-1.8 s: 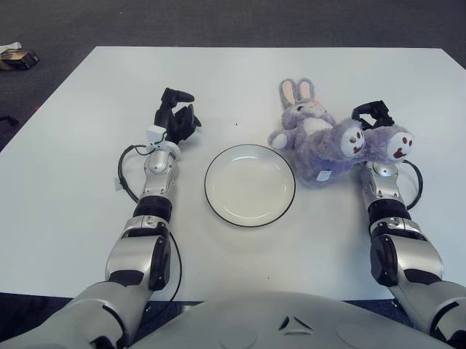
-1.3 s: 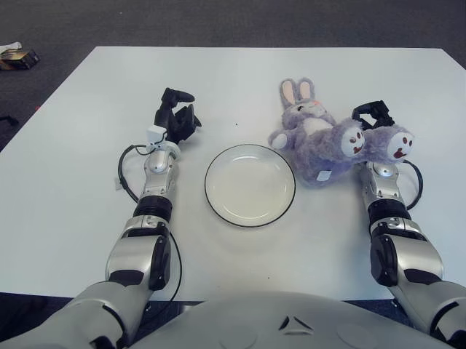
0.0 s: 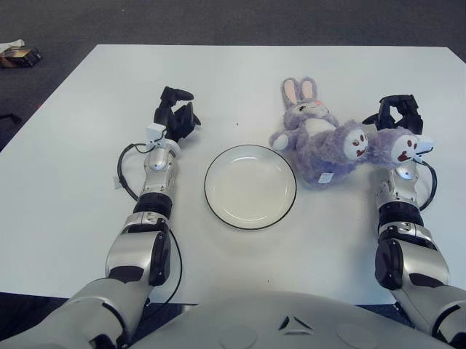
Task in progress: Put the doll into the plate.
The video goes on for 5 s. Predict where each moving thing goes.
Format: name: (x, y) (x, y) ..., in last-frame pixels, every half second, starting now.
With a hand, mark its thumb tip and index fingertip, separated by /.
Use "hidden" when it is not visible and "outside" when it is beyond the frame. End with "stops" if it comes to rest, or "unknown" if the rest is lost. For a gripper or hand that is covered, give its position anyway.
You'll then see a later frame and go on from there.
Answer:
hand on the right: (363, 122)/(380, 101) (365, 110)/(384, 97) (370, 109)/(384, 99) (376, 110)/(383, 100) (375, 119)/(383, 100) (371, 129)/(372, 93) (368, 132)/(363, 92) (366, 135)/(353, 91) (363, 136)/(340, 94) (360, 138)/(327, 97) (357, 137)/(319, 97)

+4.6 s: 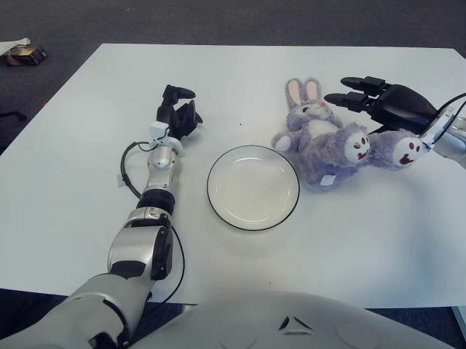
purple plush rabbit: (333, 142) (330, 141) (327, 140) (323, 140) (321, 140) (321, 140) (322, 142) (325, 143) (327, 144) (328, 139) (327, 135)
hand on the right: (360, 138)/(325, 97) (356, 137)/(318, 97) (353, 136)/(310, 97) (349, 135)/(300, 100) (344, 136)/(291, 105) (342, 137)/(285, 113) (342, 139)/(284, 127) (350, 142)/(294, 129) (352, 143)/(301, 131) (346, 139)/(313, 134) (341, 137)/(317, 132)

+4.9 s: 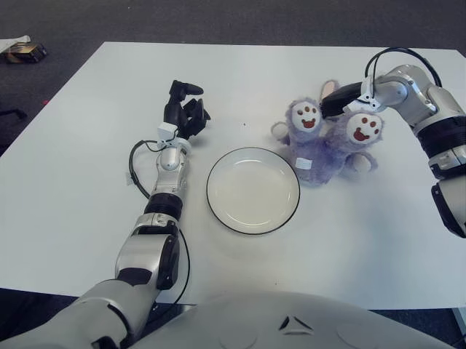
purple plush rabbit: (328, 136) (329, 133) (334, 132) (338, 128) (339, 125) (341, 116) (343, 104) (343, 92) (330, 86) (320, 84) (305, 91)
hand on the right: (341, 138)/(317, 133) (340, 136)/(319, 128) (343, 135)/(324, 123) (347, 133)/(328, 119) (348, 131)/(330, 116) (350, 123)/(333, 108) (353, 113)/(336, 97) (352, 104)/(335, 87) (337, 101)/(319, 84) (324, 101)/(306, 84) (309, 106)/(291, 89)

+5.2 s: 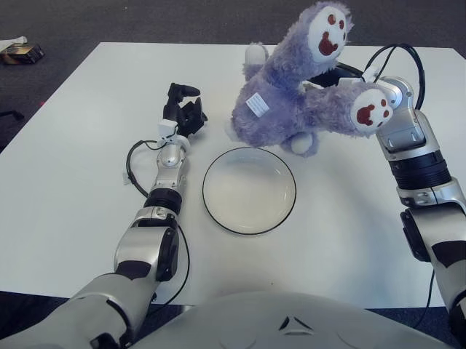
purple plush rabbit: (299, 94) (293, 105) (286, 117) (283, 131) (285, 146) (286, 157) (280, 164) (269, 169) (254, 182) (258, 190) (258, 189)
hand on the right: (304, 108)/(285, 91) (294, 115)/(274, 99) (285, 122)/(263, 107) (277, 131)/(254, 117) (276, 141)/(250, 129) (278, 148)/(249, 136) (284, 154)/(246, 136) (291, 159)/(241, 133) (282, 164)/(236, 130) (280, 161)/(232, 121) (281, 161)/(232, 116)

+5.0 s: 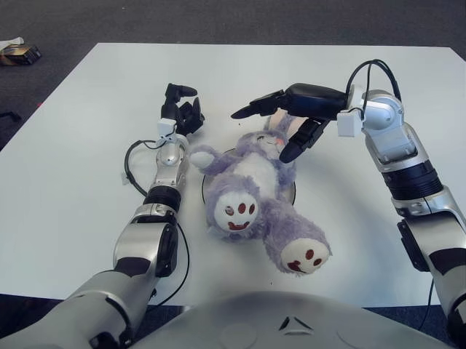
hand on the right: (281, 161)/(232, 116) (286, 143)/(244, 93) (292, 120)/(264, 66) (304, 98)/(293, 49) (325, 80)/(320, 40) (336, 67)/(342, 37) (332, 77)/(346, 54) (337, 101)/(351, 85) (340, 124)/(352, 106) (338, 136)/(351, 119) (346, 134)/(362, 115)

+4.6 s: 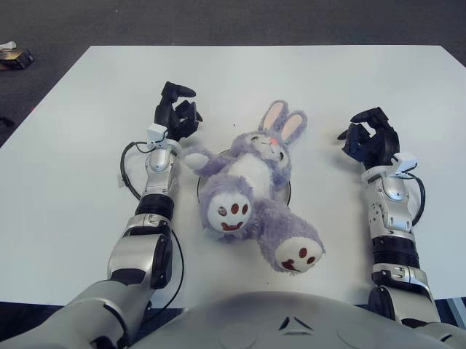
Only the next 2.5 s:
purple plush rabbit: (253, 189) (251, 187) (247, 184) (242, 179) stops
hand on the left: (202, 121)/(195, 94) (199, 123)/(192, 96) (197, 126)/(190, 99) (198, 130)/(192, 103) stops
hand on the right: (338, 138)/(351, 121) (348, 133)/(364, 113) (357, 128)/(377, 106) (359, 123)/(382, 99) (346, 127)/(364, 101) (337, 134)/(349, 106)

